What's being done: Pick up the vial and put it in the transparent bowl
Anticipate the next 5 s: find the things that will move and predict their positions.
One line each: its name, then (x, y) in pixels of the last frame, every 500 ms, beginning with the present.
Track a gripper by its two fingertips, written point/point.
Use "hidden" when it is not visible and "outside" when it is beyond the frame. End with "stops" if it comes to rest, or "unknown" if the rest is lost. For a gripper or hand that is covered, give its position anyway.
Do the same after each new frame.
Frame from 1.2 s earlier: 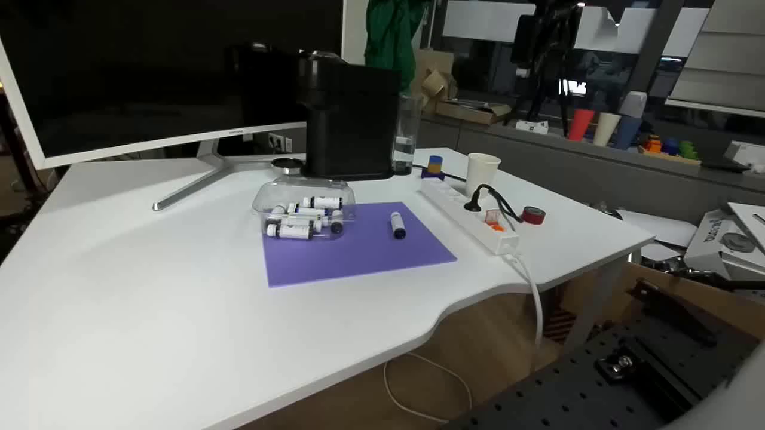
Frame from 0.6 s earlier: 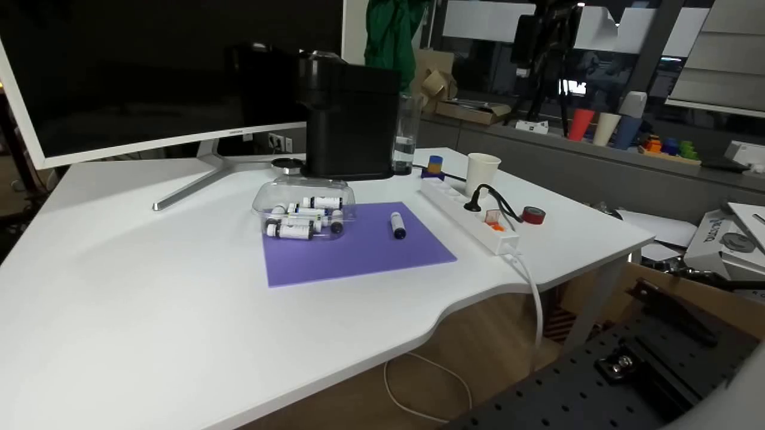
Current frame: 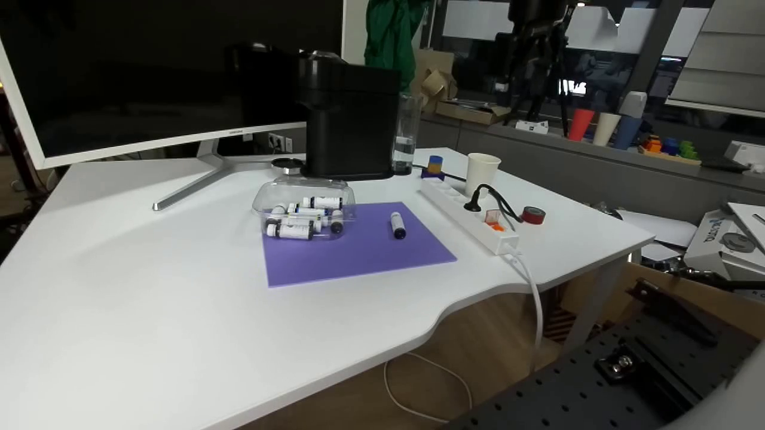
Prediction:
white vial with black end: (398, 225) (398, 225) (398, 225) (398, 225) (398, 225) (399, 225) (402, 220) (398, 209) (364, 179) (335, 180) (324, 196)
gripper: (532, 92)/(503, 105) (481, 144)/(445, 152) (444, 183)/(406, 185) (427, 201)/(388, 202) (427, 214)/(389, 216) (422, 224)/(395, 225) (413, 225)/(402, 226) (404, 208)/(394, 209) (362, 176)/(352, 178) (339, 179)/(328, 181) (333, 191)/(314, 194)

